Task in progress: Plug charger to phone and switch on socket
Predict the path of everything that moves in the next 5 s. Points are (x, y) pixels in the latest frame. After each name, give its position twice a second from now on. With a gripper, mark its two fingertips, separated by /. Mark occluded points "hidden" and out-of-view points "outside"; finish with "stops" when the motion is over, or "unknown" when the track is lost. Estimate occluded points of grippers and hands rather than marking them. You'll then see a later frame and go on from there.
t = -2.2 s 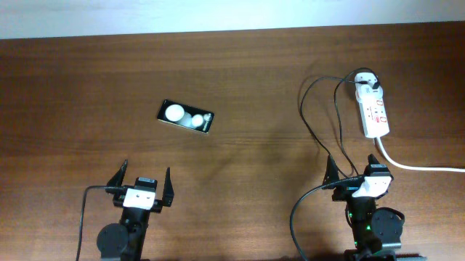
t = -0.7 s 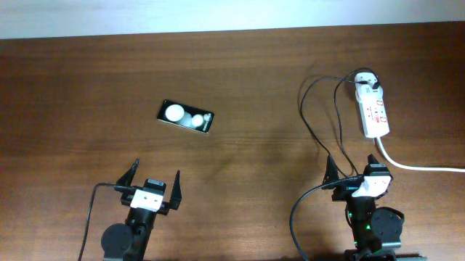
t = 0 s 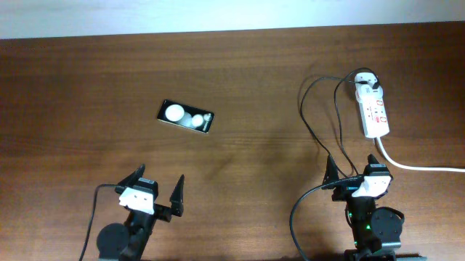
robot's left gripper: (145, 166)/(182, 175) (143, 160)/(181, 169) (142, 142)/(180, 151) (156, 149)/(191, 159) (140, 142)/(178, 141) (140, 132)/(176, 122) (140, 123)/(177, 108) (141, 104)/(177, 86) (152, 105)/(182, 88) (147, 108)/(173, 85) (171, 120)/(190, 96)

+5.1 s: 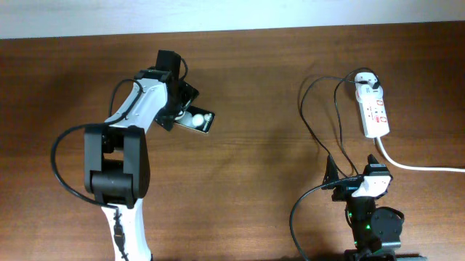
robot's left gripper: (173, 122)/(192, 99) (178, 127)/(197, 103) (180, 126)/(198, 102) (180, 127)/(200, 106) (179, 129)/(198, 110) (180, 129)/(205, 119) (180, 134)/(208, 123) (180, 131)/(206, 116) (180, 132)/(206, 116) (180, 131)/(206, 116) (179, 131)/(203, 112)

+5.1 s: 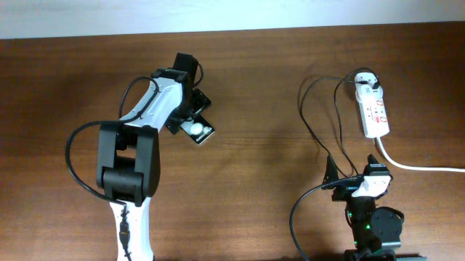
black smartphone: (188, 121) (188, 121) (188, 121) (188, 121) (187, 122) (186, 123) (185, 123) (185, 123) (186, 128) (181, 127) (177, 130)
robot's left gripper: (179, 131)/(203, 112) (179, 131)/(202, 112) (179, 132)/(201, 113) (179, 132)/(202, 114) (176, 135)/(200, 118) (177, 134)/(198, 119) (178, 134)/(196, 120) (178, 134)/(196, 121) (179, 138)/(197, 125) (173, 144)/(193, 132) (159, 126)/(182, 113)

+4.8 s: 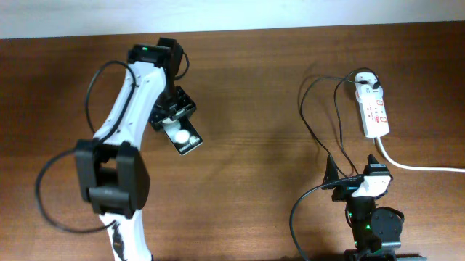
black smartphone: (177, 126) (177, 136) (178, 147) (183, 157) (203, 168) (210, 170) (217, 162) (224, 154) stops
robot's left gripper: (166, 131)/(187, 118) (143, 128)/(170, 112) (131, 152)/(160, 135) (173, 167)/(195, 152) (193, 174)/(212, 158) (200, 175)/(218, 158) (206, 167)/(221, 148) (220, 162)/(230, 140) stops
robot's right gripper: (330, 156)/(368, 156) (330, 156)/(368, 156) (330, 156)/(368, 156) (330, 156)/(368, 156) (330, 156)/(368, 156) (331, 156)/(368, 156) (330, 156)/(368, 156) (330, 156)/(368, 156) (311, 163)/(338, 157) (296, 177)/(307, 172) (296, 180)/(306, 179)

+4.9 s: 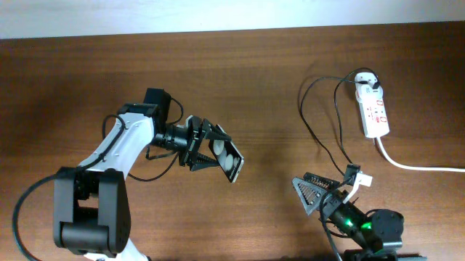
robot's left gripper: (221, 161)/(230, 139) (221, 161)/(230, 139) (221, 161)/(230, 139) (221, 161)/(230, 139) (221, 161)/(230, 139) (221, 161)/(230, 139) (220, 159)/(228, 136) (220, 158)/(228, 135) (220, 158)/(228, 135) (218, 161)/(228, 134) (209, 151)/(216, 121)
robot's right gripper: (295, 179)/(305, 176) (298, 161)/(315, 169) (293, 152)/(312, 162) (282, 146)/(311, 153) (255, 153)/(284, 156) (232, 158)/(259, 156) (223, 158)/(249, 159) (222, 160)/(234, 160) (224, 161)/(226, 161) stops

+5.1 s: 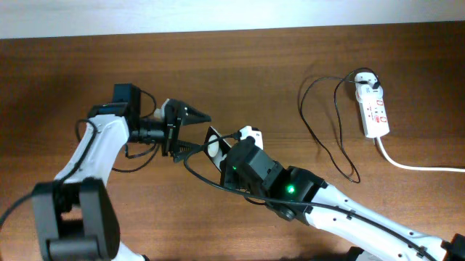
black smartphone: (222, 156) (221, 154) (221, 155) (222, 160) (218, 167) (207, 171) (204, 172) (204, 170) (204, 171) (194, 168) (185, 165)
robot's left gripper: (204, 147)/(211, 118) (165, 166)/(193, 158) (128, 214)/(161, 195) (185, 196)/(186, 165) (192, 197)/(186, 163) (202, 177)/(197, 148) (203, 171)/(201, 158) (203, 170)/(201, 161) (202, 167)/(201, 163) (197, 161)/(197, 160) (186, 168)/(186, 168)
robot's right gripper: (223, 165)/(224, 165) (223, 164)/(223, 164) (222, 166)/(223, 166) (223, 168)/(223, 168) (212, 174)/(212, 175) (201, 178)/(201, 179) (201, 177)/(201, 178) (201, 176)/(201, 176) (200, 173)/(202, 176) (200, 168)/(208, 184) (243, 182)/(259, 201)

